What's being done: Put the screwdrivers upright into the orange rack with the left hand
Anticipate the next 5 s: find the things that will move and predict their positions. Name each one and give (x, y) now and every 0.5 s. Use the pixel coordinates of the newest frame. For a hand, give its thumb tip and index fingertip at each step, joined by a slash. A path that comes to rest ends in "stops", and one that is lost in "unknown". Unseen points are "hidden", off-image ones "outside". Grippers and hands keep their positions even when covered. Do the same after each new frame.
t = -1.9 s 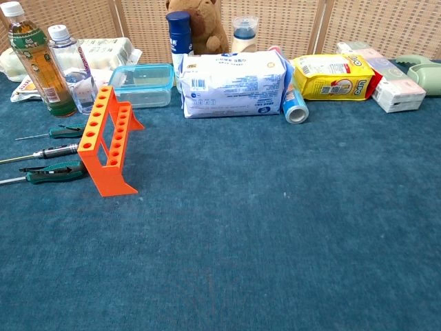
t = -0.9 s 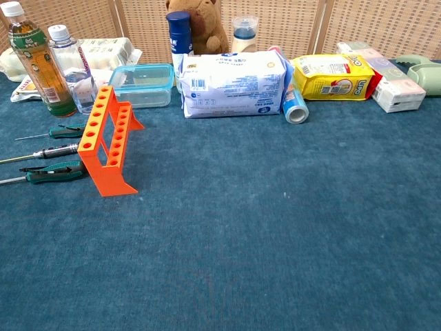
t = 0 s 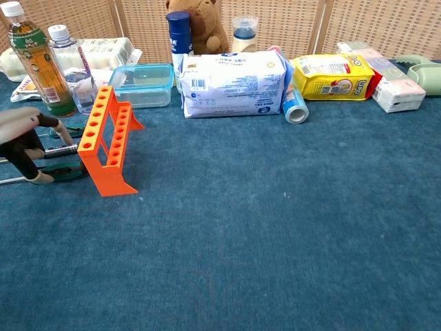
large green-handled screwdriver: (44, 174) (44, 173) (44, 170) (41, 142) (18, 103) (1, 74) (7, 66) (15, 66) (17, 66) (25, 66) (28, 71)
left robot hand: (52, 179)/(70, 143) (60, 180)/(74, 157) (62, 177)/(76, 157) (46, 147)/(61, 127) outside outside outside outside outside outside outside

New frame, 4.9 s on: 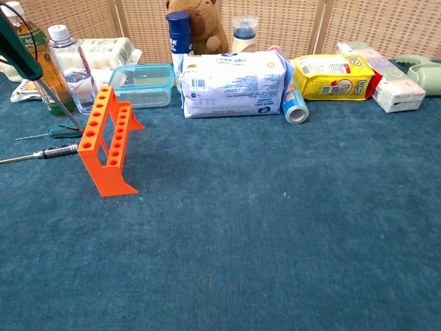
large green-handled screwdriver: (29, 69) (24, 77) (26, 80) (30, 84) (36, 89) (47, 96) (57, 105) (65, 116) (75, 125) stops
left robot hand: outside outside outside outside outside outside (30, 92)/(51, 65) (39, 101)/(61, 77) (45, 108)/(72, 70) (9, 74)/(26, 37) (15, 112)/(30, 89)

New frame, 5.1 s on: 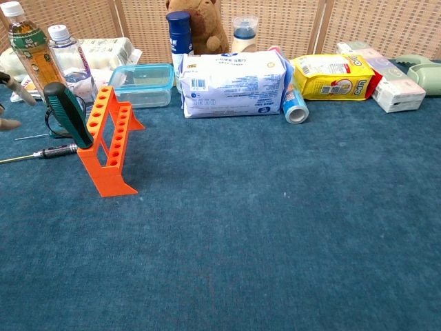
black and silver screwdriver: (43, 154) (43, 154) (43, 154) (43, 154) (43, 154) (43, 148) (45, 132) (32, 87) (24, 46) (42, 51) (47, 61)
left robot hand: (19, 124)/(34, 103) (33, 139)/(45, 120) (47, 149)/(58, 131) (55, 154)/(67, 139) (61, 158)/(72, 148) (58, 153)/(69, 142) (50, 132)/(62, 116) (6, 74)/(21, 61) (0, 33)/(8, 17) (7, 25)/(28, 11) (20, 43)/(41, 29)

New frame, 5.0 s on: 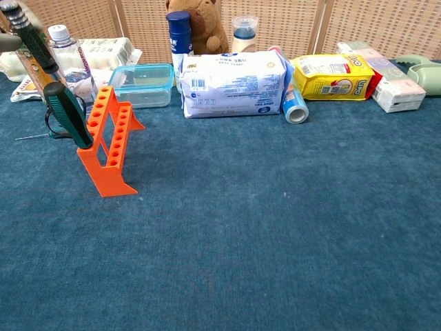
black and silver screwdriver: (47, 61) (52, 64) (56, 63) (58, 63) (61, 67) (72, 82) (83, 105) (85, 110) (89, 115) (90, 119) (91, 119)
left robot hand: (20, 43)/(41, 29) (27, 45)/(48, 31) (33, 46)/(53, 32) (34, 45)/(54, 32) (38, 49)/(57, 36) (50, 64)/(69, 52) (56, 84)/(79, 77) (59, 88)/(83, 83) (61, 97)/(87, 90) (58, 95)/(88, 83) (47, 88)/(72, 57)

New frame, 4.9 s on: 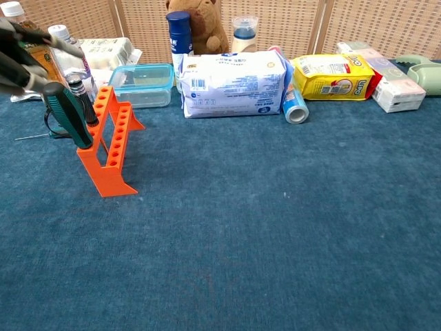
small green-handled screwdriver: (56, 134) (56, 134) (56, 134) (56, 134) (56, 134) (56, 134) (56, 133) (58, 115) (25, 72) (18, 45) (39, 36)
left robot hand: (54, 87)/(82, 55) (19, 94)/(34, 66) (36, 127)/(45, 101) (49, 131)/(61, 111) (61, 135)/(74, 120) (69, 138)/(79, 127) (70, 139)/(80, 129) (62, 120)/(74, 103) (23, 68)/(29, 50) (9, 33)/(20, 15) (20, 19)/(37, 6)

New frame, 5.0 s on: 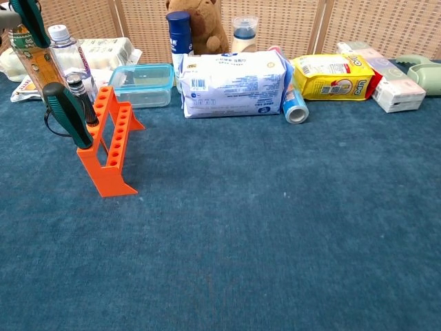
small green-handled screwdriver: (39, 36) (60, 34) (72, 38) (75, 44) (79, 49) (84, 54) (86, 53) (77, 51) (74, 52) (77, 56) (82, 63)
left robot hand: (20, 19)/(37, 6) (34, 14)/(52, 1) (50, 21)/(65, 6) (56, 28)/(71, 10) (62, 35)/(76, 16) (68, 41)/(82, 23) (70, 39)/(83, 20) (60, 37)/(73, 17) (57, 38)/(71, 19) (61, 41)/(74, 23) (67, 49)/(81, 31)

